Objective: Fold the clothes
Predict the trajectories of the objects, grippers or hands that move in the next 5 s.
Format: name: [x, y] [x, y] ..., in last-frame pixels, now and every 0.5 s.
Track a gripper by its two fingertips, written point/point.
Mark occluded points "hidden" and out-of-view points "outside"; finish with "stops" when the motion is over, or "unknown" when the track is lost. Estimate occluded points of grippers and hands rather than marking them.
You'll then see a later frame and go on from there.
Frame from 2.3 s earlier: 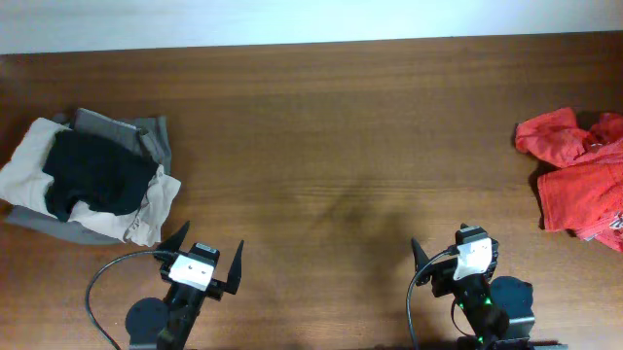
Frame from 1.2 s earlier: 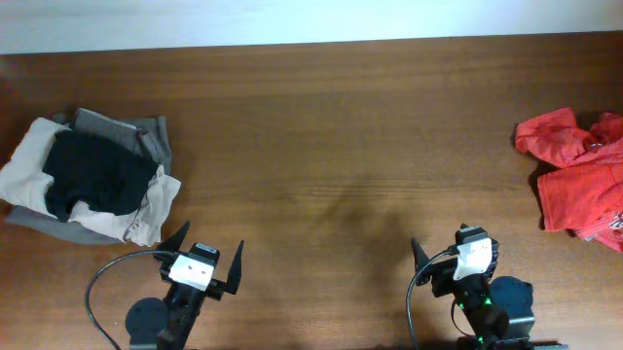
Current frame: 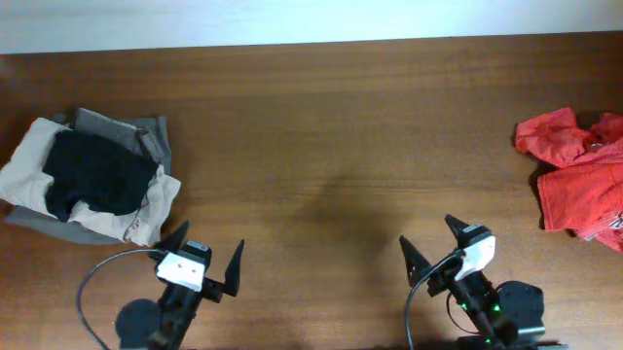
orange-red soccer T-shirt: [578, 173] [578, 173] [578, 173] [578, 173] [578, 173] [578, 173] [542, 164] [472, 156] [375, 193] [368, 206] [371, 193]
pinkish-red shirt with dark lettering: [611, 194] [611, 194] [611, 194] [611, 194] [611, 194] [611, 194] [608, 188] [589, 177] [504, 173] [501, 190] [499, 186]
robot's left gripper: [188, 222]/[240, 240] [176, 177]/[230, 192] [184, 156]/[235, 169] [190, 154]/[238, 164] [190, 148]/[238, 158] [190, 148]/[238, 158] [190, 146]/[238, 156] [187, 139]/[236, 150] [171, 135]/[226, 147] stops
robot's right gripper: [405, 236]/[448, 217] [421, 214]/[468, 209] [435, 182]/[486, 192] [569, 168]/[600, 202] [561, 141]/[576, 172] [556, 150]/[556, 150] [574, 67]/[574, 67] [378, 94]/[378, 94] [319, 145]/[336, 139] [411, 153]/[452, 145] [409, 212]/[416, 209]

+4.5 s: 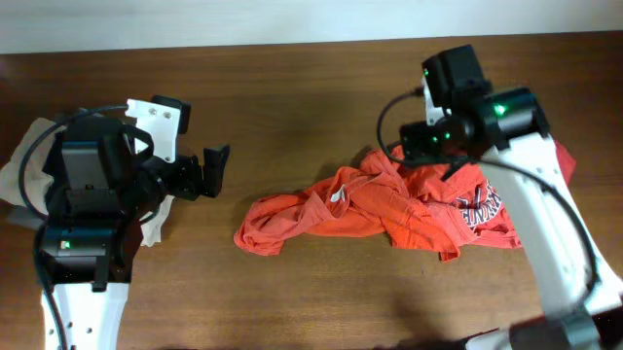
orange-red soccer T-shirt: [368, 206] [371, 193] [374, 180] [377, 173] [380, 170] [378, 170] [379, 138] [368, 133] [349, 161] [330, 189] [326, 194]
pinkish-red shirt with dark lettering: [501, 190] [499, 186] [497, 182] [495, 181] [494, 181] [494, 182] [496, 184] [491, 181] [482, 175] [473, 168] [471, 167]
robot's left gripper: [171, 135]/[225, 147] [170, 136]/[225, 148] [185, 141]/[236, 154] [262, 162]/[297, 180] [308, 176]/[339, 201] [323, 170]/[324, 171] [295, 92]/[295, 92] outside [254, 5]/[256, 6] [215, 8]/[243, 22] [247, 71]/[278, 86]
robot's right gripper: [411, 153]/[452, 145] [409, 212]/[416, 209] [425, 119]/[426, 119] [432, 100]/[433, 100] [431, 93]/[432, 93] [434, 96]/[434, 96] [467, 106]/[468, 106] [536, 101]/[537, 101] [413, 164]/[414, 164] [319, 225]/[342, 207] [390, 147]/[435, 148]

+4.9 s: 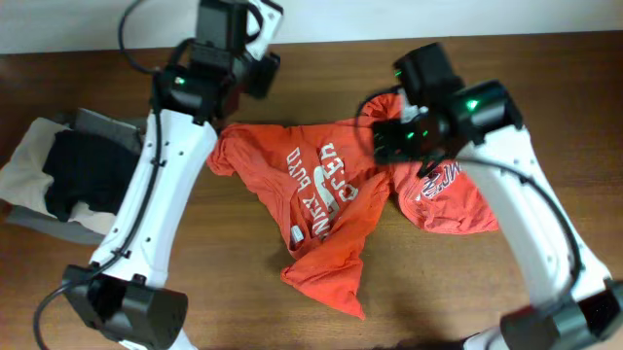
pinkish-red shirt with dark lettering: [471, 167] [471, 167] [518, 185] [572, 206] [580, 215] [580, 222] stops
robot's left gripper: [241, 53]/[272, 69] [267, 144]/[293, 154] [270, 174]/[293, 183] [270, 174]/[293, 183] [268, 173]/[292, 181] [260, 99]/[288, 110] [240, 66]/[277, 81] [235, 64]/[273, 79] [231, 82]/[268, 95] [260, 150]/[282, 155] [265, 181]/[290, 187]
robot's right gripper: [384, 148]/[433, 145] [406, 167]/[411, 168] [573, 145]/[573, 145] outside outside [483, 124]/[518, 141] [380, 213]/[413, 212] [355, 230]/[366, 230] [387, 220]/[388, 220] [396, 211]/[401, 211] [387, 204]/[395, 204]

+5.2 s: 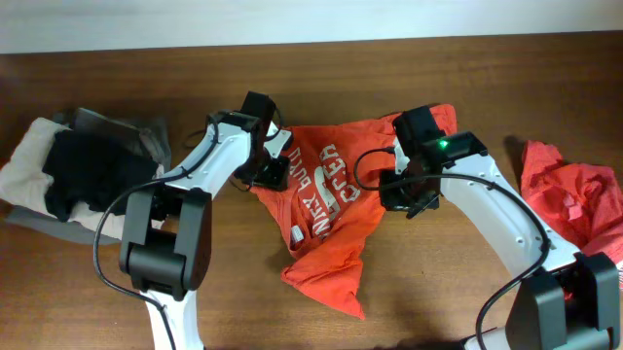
orange-red soccer T-shirt: [333, 192] [331, 192] [326, 193] [326, 193] [328, 189] [320, 183] stops
robot's left gripper: [272, 184]/[283, 187] [253, 193]/[253, 193] [216, 199]/[232, 203] [256, 156]/[256, 156] [269, 145]/[269, 145] [243, 98]/[244, 98] [244, 81]/[260, 85] [283, 103]/[288, 106] [238, 142]/[249, 147] [306, 214]/[318, 221] [333, 269]/[355, 294]
robot's right gripper: [385, 204]/[394, 204] [385, 202]/[394, 202] [384, 200]/[394, 201] [382, 193]/[396, 194] [382, 193]/[396, 194] [380, 183]/[394, 183] [412, 169]/[440, 176] [443, 164]/[474, 180] [460, 170]/[460, 170] [498, 126]/[516, 135] [489, 128]/[516, 141]

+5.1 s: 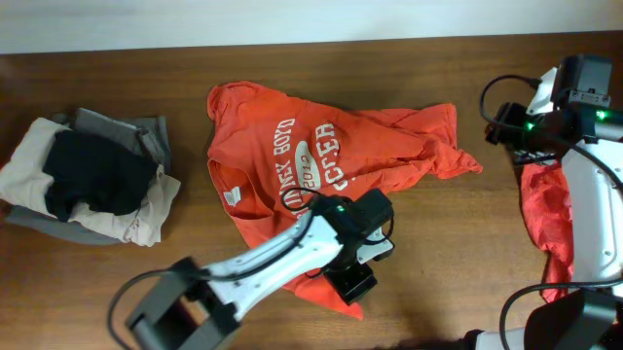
orange-red soccer T-shirt: [317, 181] [317, 181] [315, 172] [313, 164] [311, 156] [314, 161] [317, 166] [319, 171] stops
robot's left gripper: [335, 271]/[357, 297] [332, 292]/[332, 292] [336, 245]/[336, 245] [266, 202]/[266, 202] [241, 194]/[241, 194] [214, 180]/[214, 180] [199, 177]/[199, 177] [200, 176]/[200, 176] [200, 176]/[200, 176] [200, 176]/[200, 176] [201, 167]/[201, 167]
robot's right gripper: [488, 130]/[515, 142] [486, 135]/[512, 147] [478, 138]/[509, 153] [437, 150]/[461, 165] [423, 159]/[423, 159] [465, 146]/[466, 146] [461, 155]/[483, 163] [439, 180]/[467, 194] [427, 182]/[444, 196] [436, 182]/[437, 182] [456, 174]/[456, 174]

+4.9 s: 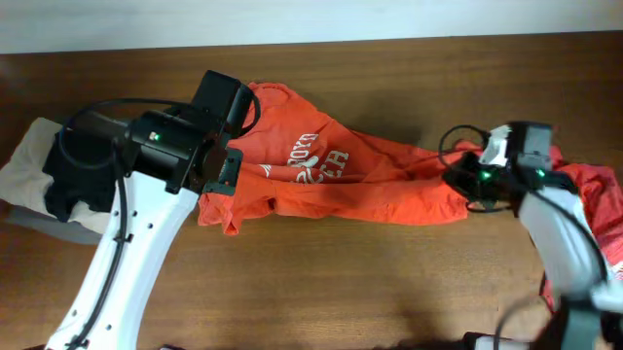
orange-red soccer T-shirt: [319, 170] [331, 164] [333, 174] [338, 166] [360, 89] [358, 99] [362, 149] [375, 165] stops
robot's left gripper: [202, 170]/[202, 170] [170, 141]/[170, 141] [120, 121]/[120, 121] outside outside [176, 17]/[197, 25] [184, 47]/[208, 58] [208, 66]/[227, 75] [247, 138]/[249, 139] [218, 165]/[231, 168] [317, 223]/[323, 224]
robot's right gripper: [446, 175]/[446, 176] [516, 162]/[516, 162] [588, 156]/[589, 157] [550, 78]/[551, 78] outside [534, 68]/[534, 68] [513, 114]/[539, 121] [517, 114]/[557, 124] [510, 114]/[529, 120] [521, 192]/[562, 204] [480, 185]/[503, 196]

